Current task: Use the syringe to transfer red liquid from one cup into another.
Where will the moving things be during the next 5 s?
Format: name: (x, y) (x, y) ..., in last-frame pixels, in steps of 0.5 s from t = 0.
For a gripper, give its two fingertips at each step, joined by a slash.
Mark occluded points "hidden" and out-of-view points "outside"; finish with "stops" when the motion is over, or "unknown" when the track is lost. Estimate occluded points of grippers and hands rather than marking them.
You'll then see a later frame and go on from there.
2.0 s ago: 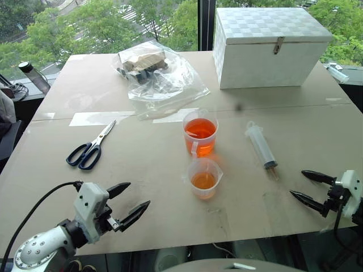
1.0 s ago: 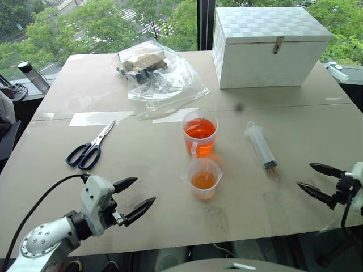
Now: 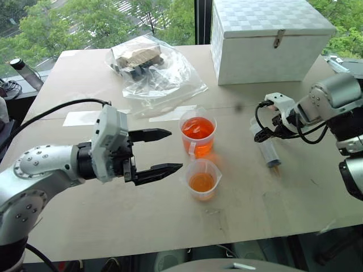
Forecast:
clear plastic syringe: (262, 147) (262, 147) (253, 141) (235, 116) (212, 103) (192, 93) (192, 94) stops
left gripper: (172, 134)/(183, 164) (171, 125)/(185, 159) (163, 118)/(178, 150) (163, 90)/(176, 120) (168, 60)/(180, 89) (178, 38)/(185, 67) (181, 48)/(189, 67) (185, 58)/(194, 68) (187, 59)/(196, 67) (189, 57)/(198, 66) (190, 53)/(197, 62)
right gripper: (267, 130)/(255, 140) (256, 131)/(241, 141) (252, 125)/(240, 133) (236, 101)/(223, 110) (214, 87)/(199, 99) (196, 76)/(179, 90) (195, 78)/(179, 91) (195, 79)/(179, 92) (197, 79)/(182, 91) (199, 81)/(184, 93) (198, 86)/(184, 98)

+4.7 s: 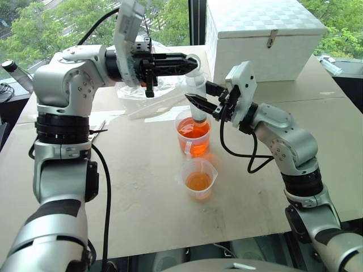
clear plastic syringe: (196, 94) (194, 96) (195, 93) (200, 79) (206, 66) (206, 68) (212, 91) (210, 125) (206, 137) stops
left gripper: (189, 57)/(198, 66) (191, 50)/(196, 60) (187, 44)/(190, 55) (174, 41)/(178, 53) (161, 38)/(166, 50) (166, 39)/(171, 52) (186, 39)/(187, 55) (212, 56)/(207, 74) (223, 75)/(220, 93) (226, 87)/(227, 105) (229, 100)/(235, 116)
right gripper: (199, 82)/(185, 94) (197, 88)/(183, 100) (198, 86)/(183, 97) (204, 72)/(188, 82) (209, 58)/(193, 66) (209, 61)/(192, 68) (216, 88)/(198, 99) (214, 122)/(197, 137) (210, 132)/(194, 149) (211, 131)/(196, 147) (212, 130)/(197, 145)

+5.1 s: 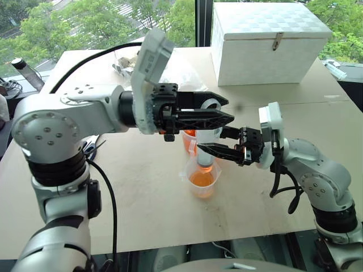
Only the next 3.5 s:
clear plastic syringe: (208, 137) (206, 140) (203, 142) (201, 141) (204, 130) (232, 125) (265, 139) (267, 151)
left gripper: (229, 102)/(234, 118) (223, 107)/(228, 119) (218, 113)/(222, 120) (217, 111)/(220, 120) (215, 97)/(217, 112) (187, 97)/(189, 111) (150, 128)/(158, 141) (143, 151)/(156, 165)
right gripper: (212, 130)/(197, 145) (210, 132)/(194, 147) (207, 133)/(192, 149) (206, 131)/(190, 146) (211, 119)/(193, 132) (237, 113)/(221, 124) (264, 120)/(251, 131) (265, 120)/(255, 136)

